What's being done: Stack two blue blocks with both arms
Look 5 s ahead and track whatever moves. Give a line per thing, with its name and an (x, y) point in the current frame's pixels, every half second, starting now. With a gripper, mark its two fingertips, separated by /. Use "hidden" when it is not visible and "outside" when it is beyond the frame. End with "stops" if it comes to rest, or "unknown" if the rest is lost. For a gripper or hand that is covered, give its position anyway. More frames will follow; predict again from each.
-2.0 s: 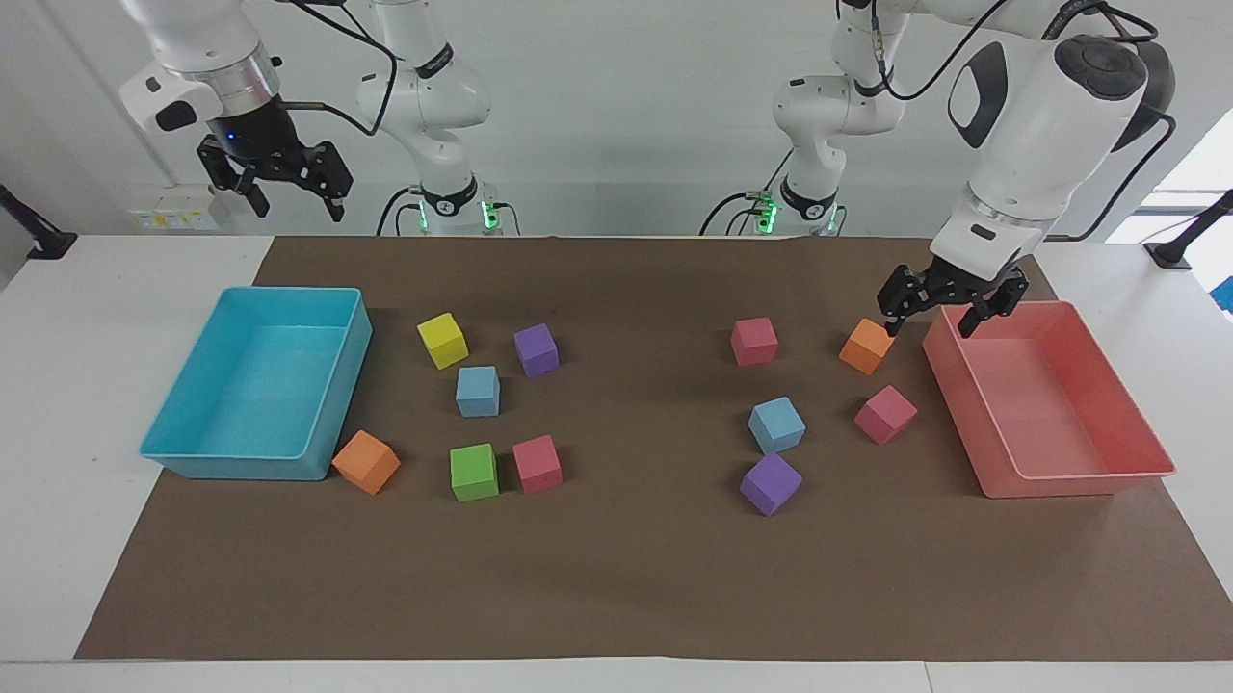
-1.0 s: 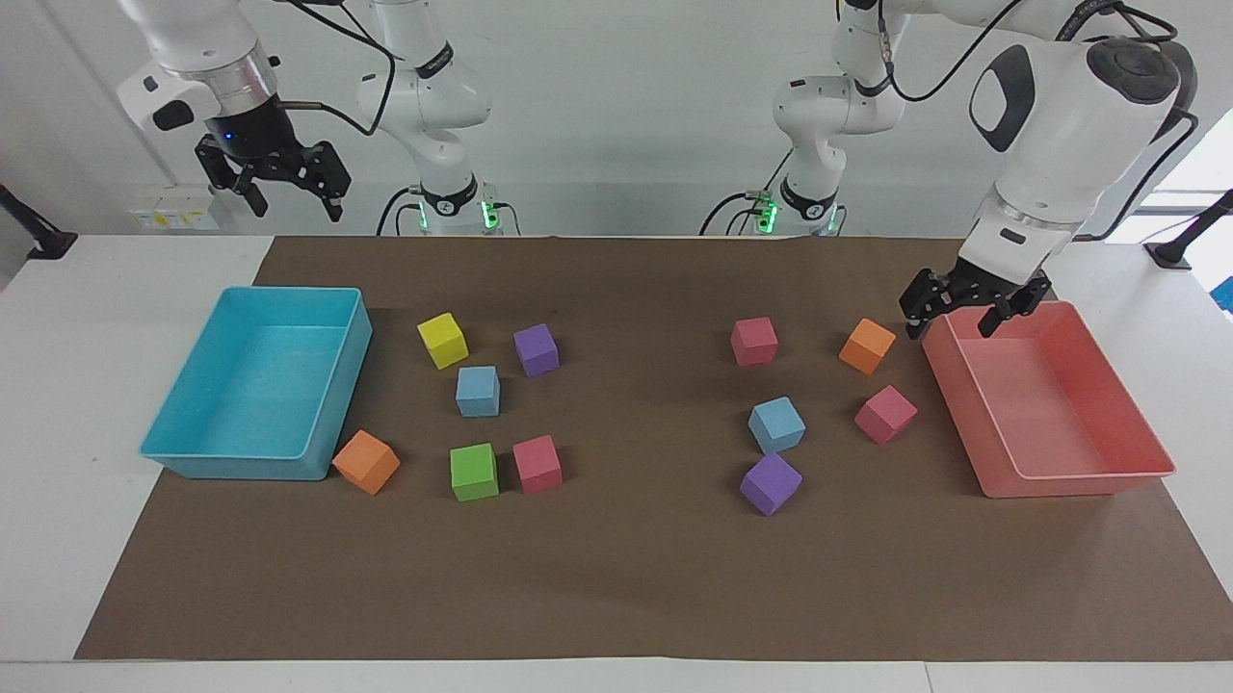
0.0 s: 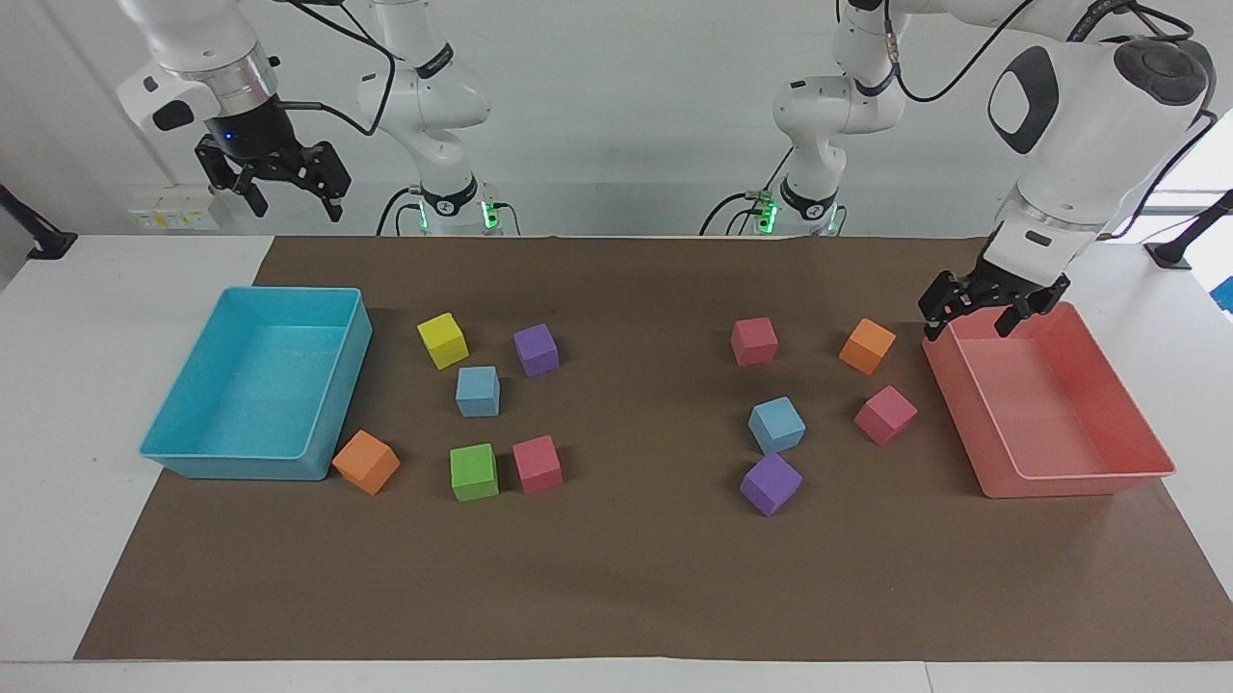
robot's right gripper: (265, 211)/(335, 217) (265, 211)/(335, 217) (265, 211)/(335, 217) (265, 211)/(335, 217) (265, 212)/(335, 217) (297, 232)/(363, 236) (339, 261)/(404, 262) (393, 323)/(452, 324) (432, 370)/(487, 371) (446, 385)/(498, 386) (452, 393)/(503, 394)

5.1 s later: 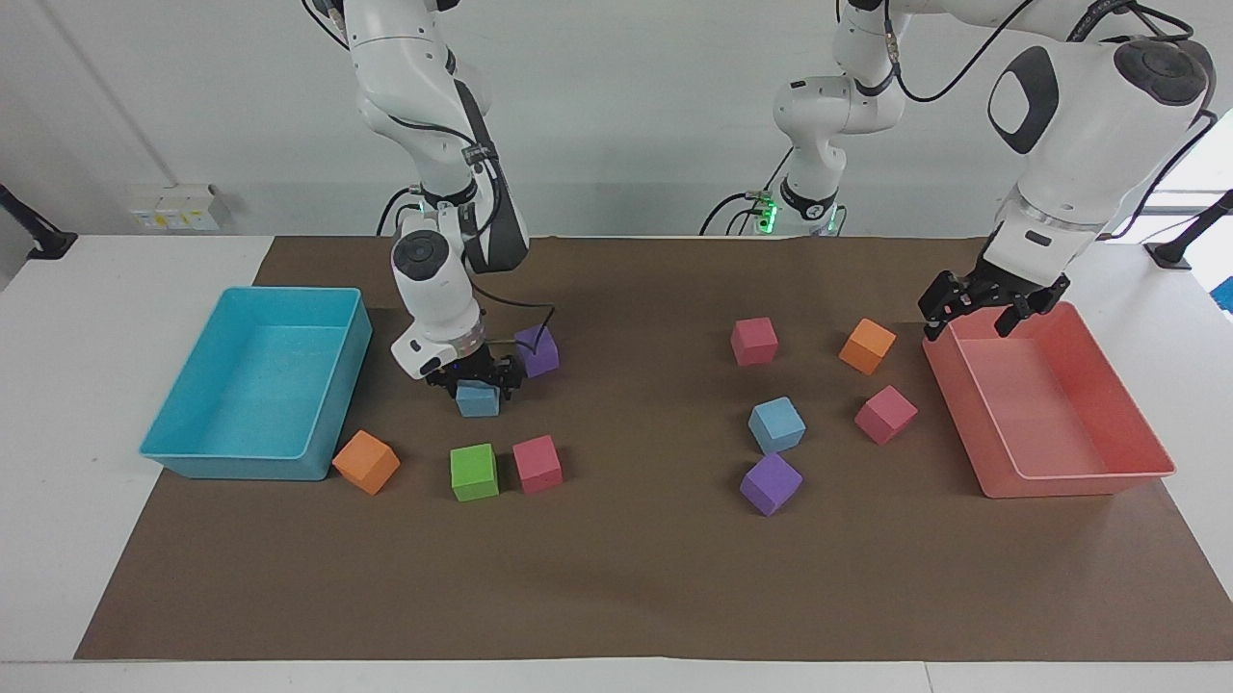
light blue block: (478, 391) (478, 393) (482, 395) (483, 390) (498, 375) (556, 373) (607, 386) (655, 401) stops
robot's left gripper: (934, 336)/(999, 332) (934, 336)/(999, 332) (934, 336)/(999, 332) (934, 336)/(999, 332) (934, 336)/(999, 332) (934, 336)/(999, 332) (934, 336)/(999, 332) (934, 336)/(999, 332) (934, 336)/(999, 332) (934, 336)/(999, 332) (894, 333)/(962, 333)
robot's right gripper: (456, 395)/(505, 396) (463, 395)/(512, 396) (471, 398)/(501, 400) (472, 393)/(502, 394) (487, 368)/(520, 367) (552, 377)/(585, 377) (617, 396)/(648, 396) (639, 408)/(669, 406) (638, 409)/(668, 407) (633, 410)/(670, 407) (611, 407)/(664, 404)

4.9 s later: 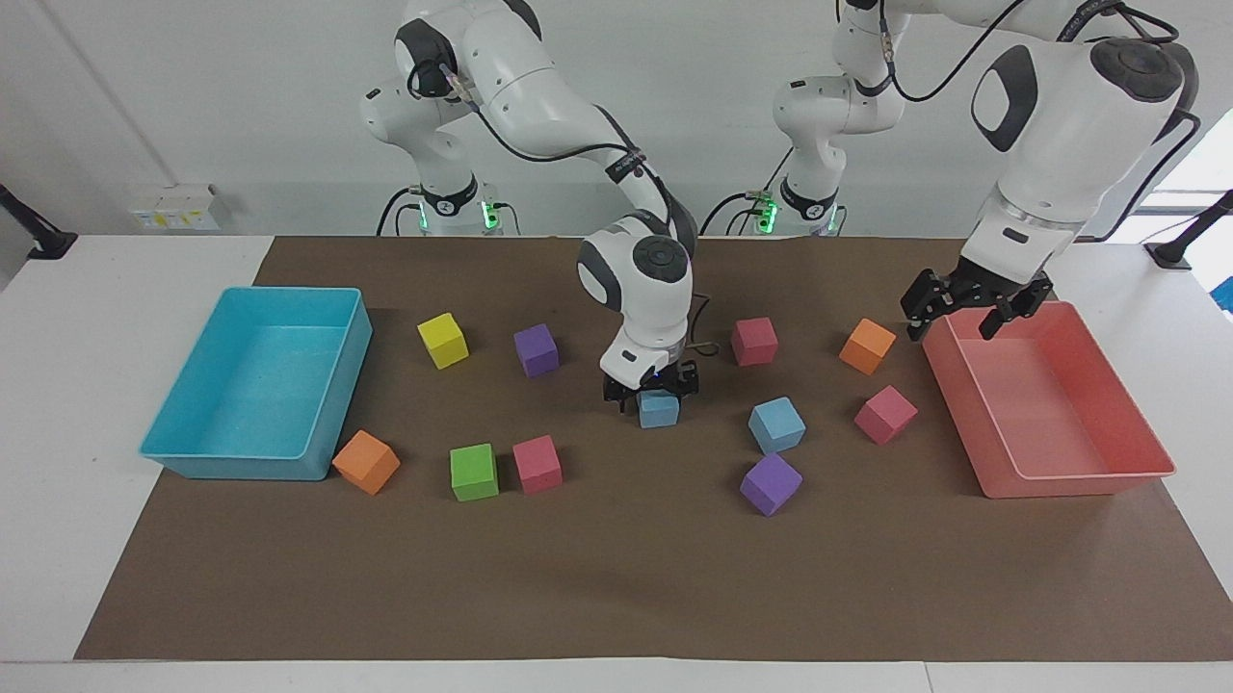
robot's left gripper: (897, 334)/(964, 334) (916, 335)/(983, 333) (918, 335)/(984, 333) (919, 345)/(985, 341) (897, 374)/(963, 372) (845, 394)/(907, 395) (825, 424)/(882, 424) (791, 435)/(844, 428) (769, 435)/(820, 430) (763, 434)/(805, 430) (770, 434)/(800, 431)
robot's right gripper: (618, 408)/(670, 405) (606, 402)/(660, 400) (578, 392)/(636, 388) (531, 382)/(585, 375) (558, 395)/(586, 390) (578, 398)/(579, 398) (582, 408)/(582, 407) (583, 412)/(583, 411) (610, 407)/(610, 407) stops

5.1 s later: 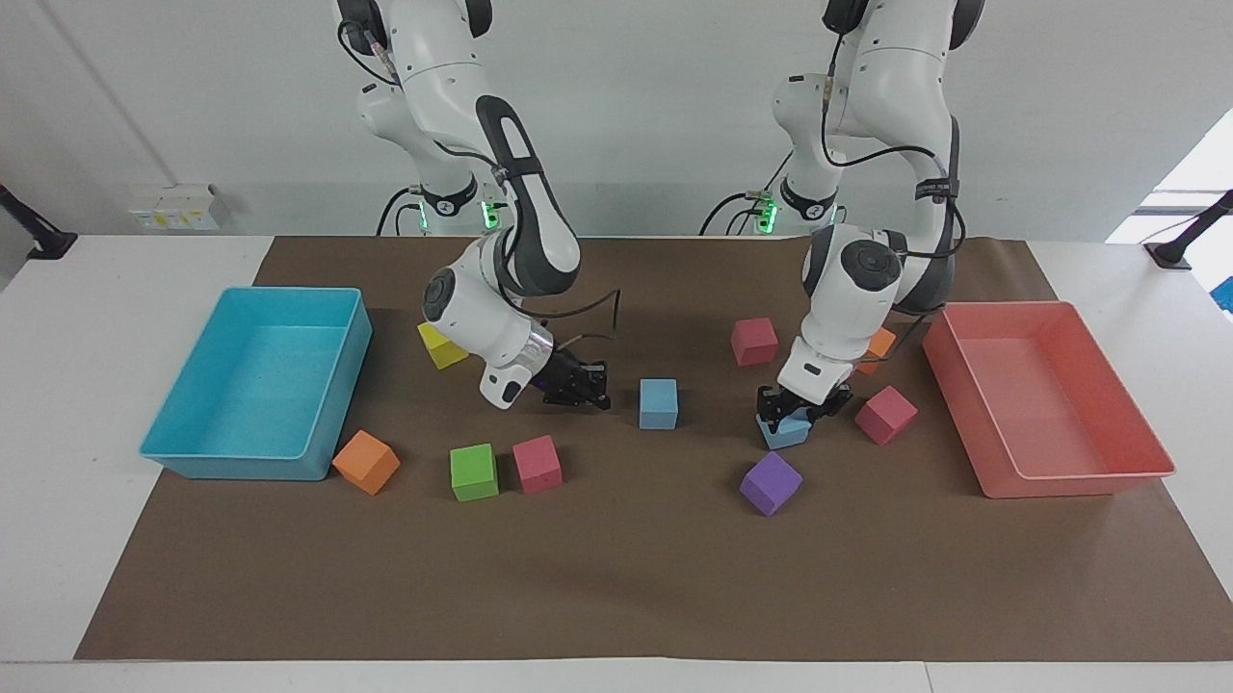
light blue block: (782, 422) (786, 407) (746, 394) (687, 380) (669, 383) stops
robot's left gripper: (772, 432)/(802, 429) (785, 413)/(817, 410) (739, 401)/(773, 401) (668, 384)/(701, 384) (653, 389)/(686, 389) (645, 393)/(678, 393) (646, 394)/(679, 395) (649, 396)/(681, 396) (642, 394)/(688, 394) (647, 390)/(703, 390) (736, 354)/(797, 354)

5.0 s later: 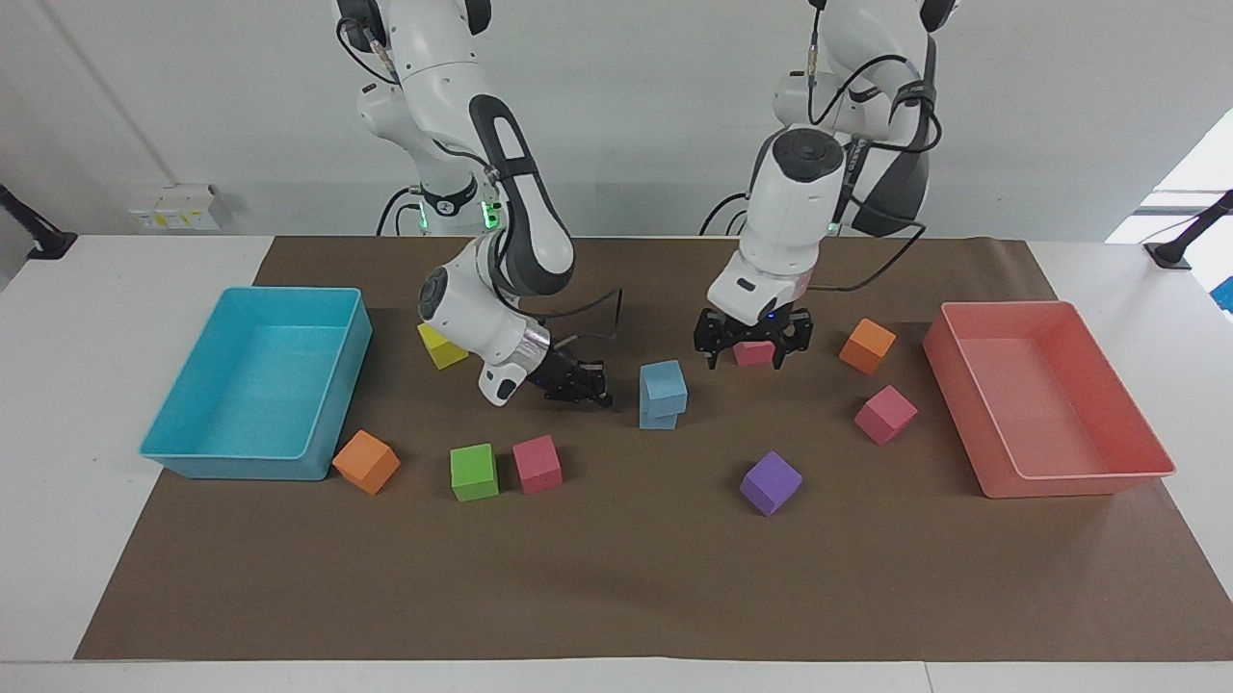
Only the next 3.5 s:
robot's left gripper: (727, 360)/(787, 359) (829, 329)/(895, 330) (865, 312)/(933, 315) (875, 304)/(944, 309) (921, 308)/(988, 308) stops
robot's right gripper: (607, 403)/(607, 403) (576, 408)/(585, 403) (485, 405)/(537, 382) (400, 387)/(461, 366) (302, 347)/(369, 334) (225, 269)/(298, 263) (237, 230)/(309, 231) (246, 229)/(319, 230)

